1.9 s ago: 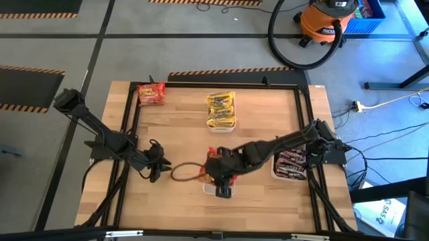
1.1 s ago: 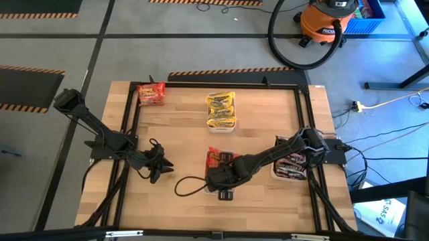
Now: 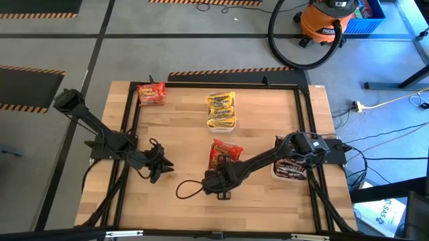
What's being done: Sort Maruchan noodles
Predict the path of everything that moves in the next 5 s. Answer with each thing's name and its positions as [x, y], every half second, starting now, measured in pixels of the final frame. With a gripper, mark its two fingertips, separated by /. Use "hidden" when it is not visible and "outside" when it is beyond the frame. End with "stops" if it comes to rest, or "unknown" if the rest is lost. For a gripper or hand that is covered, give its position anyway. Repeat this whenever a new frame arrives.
red noodle packet: [151, 94] [151, 94] [151, 94] [151, 94] [151, 94] [151, 94] [151, 94] [151, 94] [152, 94] [168, 109] [185, 141]
red noodle packet: [222, 173] [223, 170] [223, 168] stops
red noodle packet: [225, 159] [226, 156] [227, 154] stops
red noodle packet: [227, 149] [228, 146] [229, 144] stops
white plastic tray: [223, 166] [224, 164] [225, 161] [226, 158] stops
robot's left gripper: [174, 166]/[174, 170] [174, 166]/[174, 170] [174, 166]/[174, 170] [174, 166]/[174, 170] [174, 165]/[174, 170] [178, 153]/[179, 157] [180, 121]/[183, 125] [156, 90]/[160, 92] [151, 95]/[155, 97] [166, 111]/[170, 114] [180, 142]/[182, 147]
robot's right gripper: [220, 180]/[220, 171] [221, 174]/[221, 162] [222, 174]/[223, 162] [224, 168]/[226, 156] [226, 171]/[227, 158] [235, 160]/[238, 147] [233, 157]/[234, 145] [230, 156]/[231, 144] [230, 157]/[232, 145] [230, 157]/[231, 145] [231, 163]/[231, 152]

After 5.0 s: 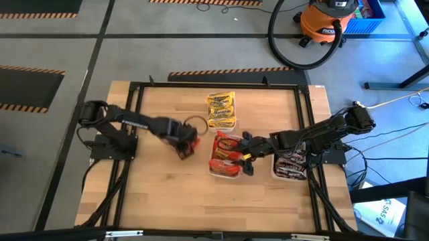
red noodle packet: [185, 141] [184, 148] [182, 155] [179, 155] [178, 155] [180, 154] [182, 153] [183, 153] [184, 153] [188, 155] [198, 158]
robot's left gripper: [180, 142]/[182, 147] [178, 155]/[179, 160] [176, 161]/[177, 166] [175, 161]/[176, 165] [176, 161]/[177, 166] [177, 160]/[178, 165] [177, 159]/[178, 164] [178, 158]/[179, 163] [178, 158]/[179, 163] [177, 161]/[178, 166] [176, 161]/[176, 166]
robot's right gripper: [231, 163]/[231, 152] [235, 170]/[234, 159] [217, 157]/[217, 145] [191, 153]/[192, 142] [181, 147]/[186, 139] [176, 150]/[184, 141] [177, 155]/[185, 147] [179, 159]/[185, 153] [179, 160]/[185, 154] [180, 159]/[183, 156] [186, 153]/[188, 148]

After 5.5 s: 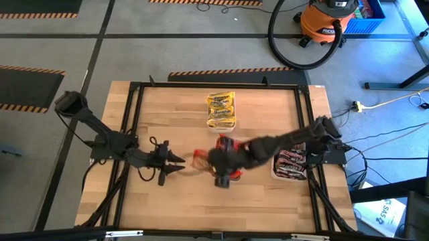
red noodle packet: [208, 161] [220, 177] [225, 171] [226, 165] [226, 163] [227, 165] [227, 166] [227, 169] stops
red noodle packet: [226, 171] [226, 170] [227, 166] [229, 158] [229, 155] [229, 155] [229, 156] [230, 159] stops
red noodle packet: [230, 155] [230, 155] [230, 152] [231, 148] [231, 145] [231, 145] [232, 146] [233, 149] stops
robot's left gripper: [185, 162]/[185, 167] [196, 174]/[196, 180] [199, 171]/[199, 176] stops
robot's right gripper: [210, 166]/[211, 159] [224, 183]/[224, 175] [227, 176]/[228, 169] [230, 168]/[230, 161] [228, 169]/[228, 162] [229, 172]/[229, 165] [230, 173]/[230, 166] [229, 176]/[230, 165] [223, 179]/[223, 172] [221, 173]/[221, 172] [221, 174]/[221, 173]

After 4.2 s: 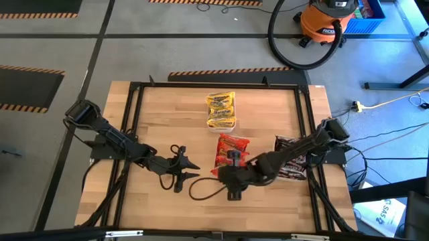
robot's left gripper: [200, 169]/[200, 175] [200, 169]/[200, 175] [200, 169]/[200, 174] [200, 169]/[200, 174] [200, 169]/[200, 174] [200, 169]/[200, 174] [200, 169]/[200, 174] [200, 169]/[199, 175] [198, 151]/[197, 157] [189, 129]/[189, 130] [180, 125]/[180, 125]
robot's right gripper: [221, 176]/[221, 174] [220, 175]/[220, 175] [223, 172]/[223, 172] [223, 171]/[223, 171] [219, 172]/[219, 172] [229, 168]/[229, 167] [231, 167]/[232, 167] [229, 167]/[229, 167] [236, 149]/[237, 149] [246, 133]/[246, 132] [256, 129]/[256, 129]

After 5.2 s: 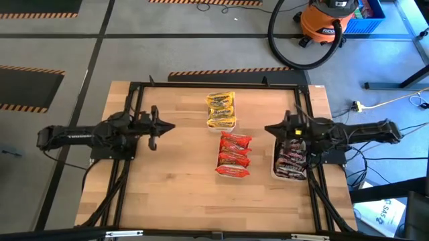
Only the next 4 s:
robot's right gripper: [264, 129]/[264, 129] [272, 132]/[272, 132] [268, 136]/[268, 136] stops

